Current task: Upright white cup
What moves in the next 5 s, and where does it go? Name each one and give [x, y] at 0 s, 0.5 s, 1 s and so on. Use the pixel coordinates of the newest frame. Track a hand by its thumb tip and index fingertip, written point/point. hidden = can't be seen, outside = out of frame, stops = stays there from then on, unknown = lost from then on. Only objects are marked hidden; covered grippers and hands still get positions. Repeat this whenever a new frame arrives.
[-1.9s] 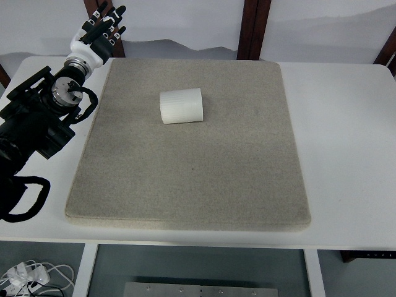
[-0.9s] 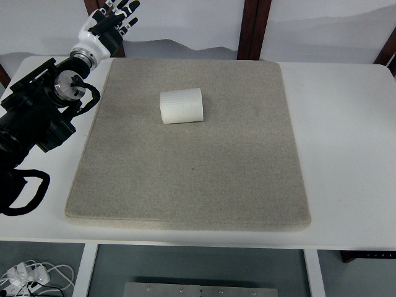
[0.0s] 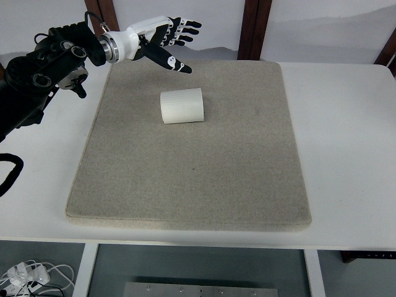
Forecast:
white cup: [181, 106] [181, 106] [181, 106] [181, 106] [179, 108] [185, 95] [195, 75] [194, 61] [185, 54] [180, 57] [177, 66]
black and white robot hand: [191, 71]/[201, 25] [186, 104]/[206, 65] [180, 112]/[200, 75] [184, 121]/[205, 86] [184, 123]/[204, 92] [193, 110]/[210, 78] [203, 85]/[215, 51] [200, 67]/[206, 31] [188, 59]/[190, 20] [183, 62]/[181, 23] [181, 71]/[178, 34]

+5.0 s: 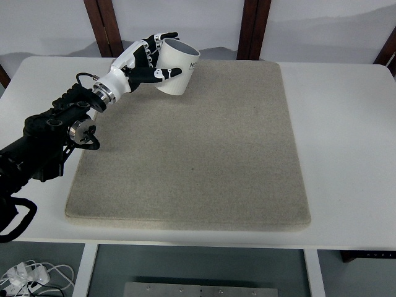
white cup: [177, 66] [181, 77] [180, 83] [178, 89] [179, 91] [182, 88] [179, 89] [176, 94] stops
black and white robot hand: [181, 71]/[178, 34] [186, 83]/[183, 47] [187, 89]/[183, 53] [185, 94]/[181, 59] [186, 97]/[182, 62] [188, 94]/[182, 57] [187, 88]/[180, 48] [184, 75]/[175, 33] [176, 48]/[164, 9] [162, 17]/[147, 0] [128, 1]/[105, 0]

